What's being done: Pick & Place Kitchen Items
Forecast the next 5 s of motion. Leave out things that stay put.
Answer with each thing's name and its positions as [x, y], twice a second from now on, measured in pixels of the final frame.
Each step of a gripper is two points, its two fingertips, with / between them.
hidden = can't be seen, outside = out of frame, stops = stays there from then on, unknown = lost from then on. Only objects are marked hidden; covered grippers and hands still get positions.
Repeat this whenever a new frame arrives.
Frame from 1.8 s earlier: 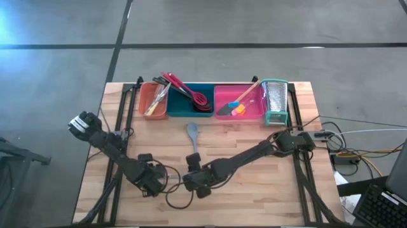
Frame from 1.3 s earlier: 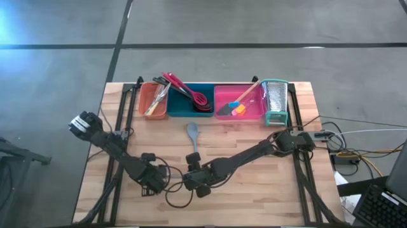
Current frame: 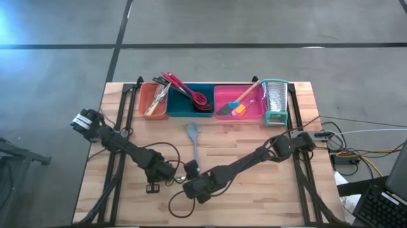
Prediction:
robot's left gripper: [154, 177]/[154, 178] [155, 174]/[155, 178] [151, 174]/[152, 181] [151, 178]/[151, 185] [156, 180]/[156, 187] [156, 179]/[157, 186] [156, 177]/[156, 177] [154, 176]/[154, 179] [157, 183]/[158, 194] stops
robot's right gripper: [188, 183]/[187, 178] [191, 181]/[190, 178] [194, 180]/[193, 177] [194, 179]/[193, 176] stops

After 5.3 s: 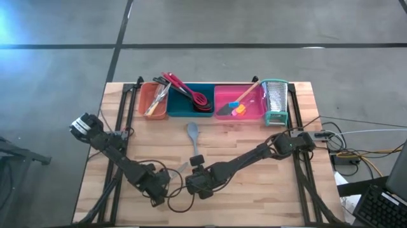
silver knife: [174, 175] [176, 178] [175, 176] [174, 173] [173, 170] [172, 169] [173, 169] [173, 169] stops
robot's left gripper: [157, 182]/[159, 189] [156, 179]/[157, 182] [156, 176]/[157, 178] [156, 174]/[156, 177] [154, 171]/[155, 173] [155, 170]/[155, 173] [155, 170]/[156, 172] [155, 169]/[155, 171] [156, 168]/[156, 170] [158, 165]/[158, 166] [159, 164]/[159, 166]
robot's right gripper: [194, 176]/[193, 174] [194, 176]/[193, 174] [193, 176]/[193, 174] [189, 179]/[188, 177] [194, 167]/[193, 164] [186, 164]/[185, 160] [186, 171]/[184, 164] [186, 169]/[184, 163] [187, 175]/[185, 168] [186, 173]/[186, 168] [187, 170]/[187, 169]

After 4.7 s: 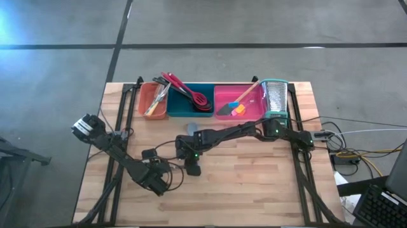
silver knife: [175, 167] [176, 167] [176, 165] [176, 165] [175, 163] [170, 157] [153, 131] [152, 106] [155, 100] [156, 97] [156, 97]
robot's left gripper: [158, 165]/[158, 166] [159, 165]/[160, 168] [159, 165]/[160, 173] [158, 172]/[159, 175] [159, 173]/[159, 174] [160, 160]/[160, 161] [157, 128]/[157, 129] [152, 107]/[152, 108] [147, 107]/[148, 108] [151, 108]/[152, 109] [149, 104]/[155, 109]
robot's right gripper: [186, 170]/[186, 169] [188, 169]/[188, 169] [187, 168]/[187, 168] [187, 167]/[187, 167] [189, 169]/[189, 169] [205, 163]/[204, 160] [209, 155]/[209, 154] [204, 153]/[205, 151] [201, 151]/[201, 150] stops

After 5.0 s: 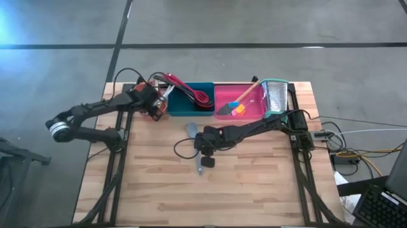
robot's left gripper: [149, 104]/[155, 109] [137, 99]/[143, 103] [123, 99]/[127, 102] [125, 98]/[130, 100] [131, 100]/[136, 101] [132, 101]/[137, 103] [130, 101]/[135, 102] [160, 113]/[164, 116] [182, 149]/[182, 154] [193, 144]/[196, 148] [193, 152]/[197, 155]
robot's right gripper: [200, 150]/[200, 149] [200, 150]/[200, 149] [199, 150]/[199, 149] [198, 150]/[198, 149] [198, 150]/[198, 149] [198, 150]/[198, 149] [196, 150]/[196, 149] [199, 149]/[199, 149] [213, 146]/[213, 146] [234, 136]/[234, 136] [240, 135]/[240, 135]

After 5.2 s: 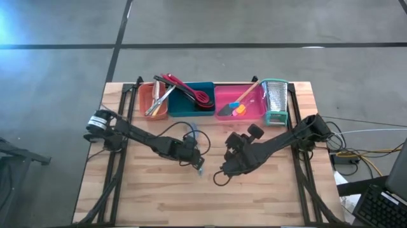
blue-grey spoon: [195, 147] [195, 147] [195, 147] [196, 148] [196, 148] [196, 148] [196, 148] [197, 148] [200, 147] [204, 147] [206, 147]
robot's left gripper: [193, 153]/[196, 155] [196, 153]/[199, 155] [187, 161]/[191, 164] [187, 164]/[191, 167] [187, 162]/[194, 167] [194, 158]/[201, 162] [191, 158]/[198, 163] [190, 158]/[197, 163] [199, 157]/[207, 161] [203, 156]/[210, 160] [207, 154]/[214, 156]

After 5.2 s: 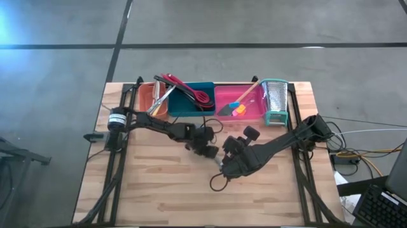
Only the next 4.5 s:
blue-grey spoon: [207, 146] [207, 146] [207, 146] [207, 146] [207, 146] [207, 147] [207, 147] [206, 148] [198, 142] [185, 133]
robot's left gripper: [205, 159]/[211, 161] [192, 167]/[192, 172] [202, 162]/[198, 166] [209, 156]/[206, 161] [208, 150]/[205, 154] [212, 152]/[208, 156] [216, 154]/[212, 158] [213, 154]/[211, 156] [208, 142]/[207, 145] [187, 128]/[188, 132]
robot's right gripper: [234, 139]/[234, 139] [233, 140]/[233, 139] [237, 144]/[237, 144] [244, 145]/[244, 145] [243, 146]/[244, 146] [244, 146]/[244, 146] [243, 146]/[243, 146] [243, 146]/[243, 146] [244, 146]/[244, 145] [223, 146]/[223, 146]

